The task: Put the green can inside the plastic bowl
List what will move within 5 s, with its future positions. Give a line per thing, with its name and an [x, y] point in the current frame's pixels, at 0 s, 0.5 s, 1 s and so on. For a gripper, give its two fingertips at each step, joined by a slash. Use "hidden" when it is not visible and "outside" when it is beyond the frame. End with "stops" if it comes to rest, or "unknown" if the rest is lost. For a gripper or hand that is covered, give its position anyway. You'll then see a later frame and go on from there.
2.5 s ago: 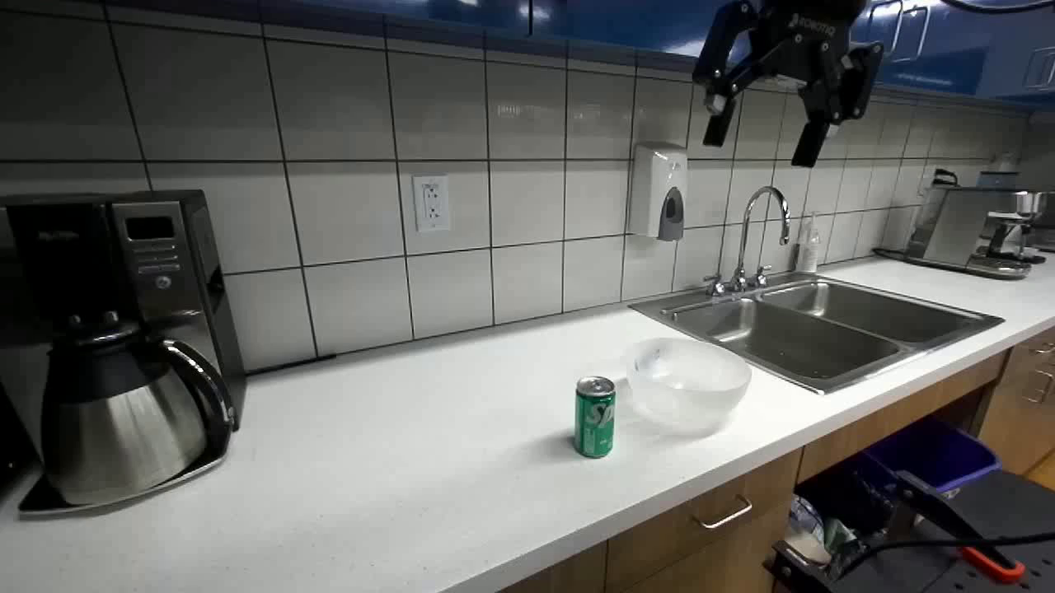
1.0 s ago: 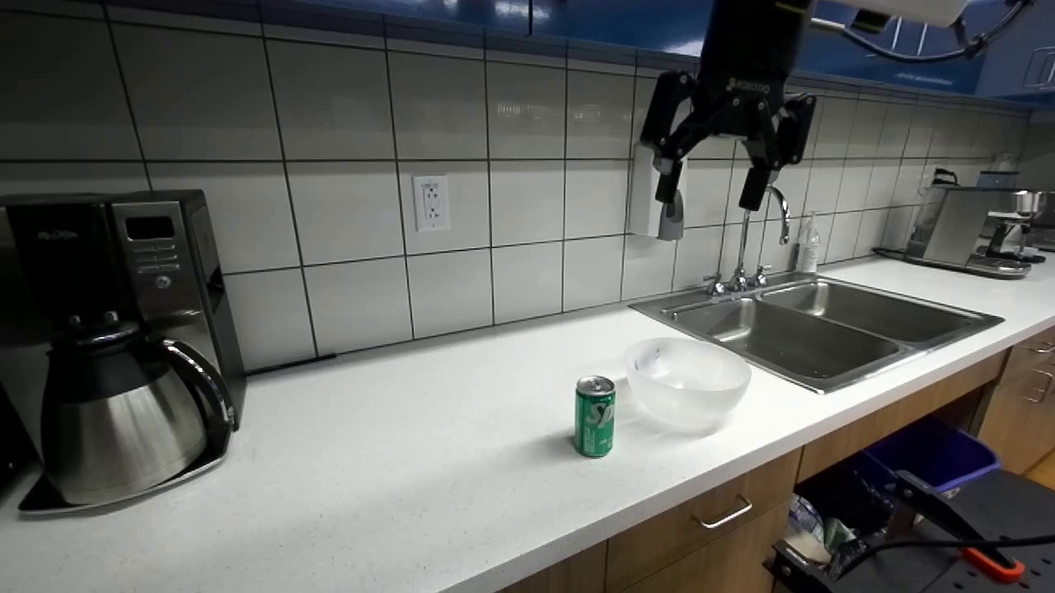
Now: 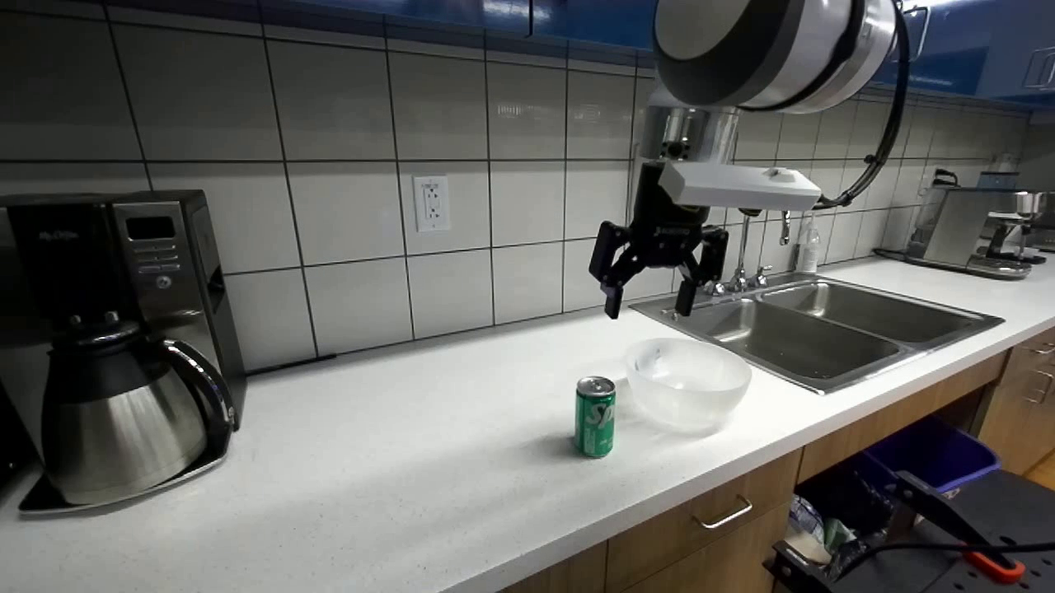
green soda can: [595, 417] [595, 417] [595, 417] [595, 417] [595, 417] [595, 417] [594, 415] [588, 401] [581, 387] [578, 358] [602, 315]
gripper: [676, 312]/[613, 316] [656, 335]/[597, 343] [628, 350]/[572, 359] [632, 362]/[578, 371] [620, 379]/[568, 389] [616, 390]/[564, 400] [618, 401]/[567, 412] [612, 413]/[574, 422] [605, 411]/[571, 419] [592, 354]/[557, 362] [617, 309]/[583, 317]

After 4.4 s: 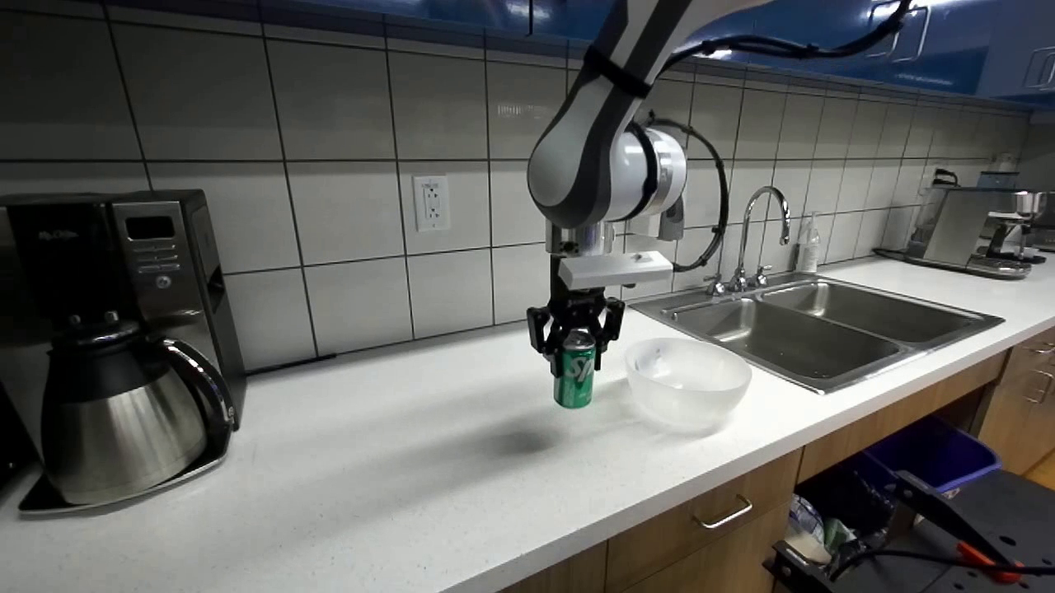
green soda can: [575, 369] [592, 319] [641, 303] [675, 309] [688, 320] [690, 333] [693, 346] [687, 363] [682, 376] stops
gripper: [592, 366]/[557, 374] [609, 315]/[574, 322] [657, 302]/[622, 309] [697, 310]/[659, 316] [707, 320]/[669, 323] [715, 337]/[678, 338] [715, 350]/[677, 348] [705, 365]/[668, 360] [699, 381]/[663, 374] [705, 382]/[660, 373] [704, 366]/[651, 356]

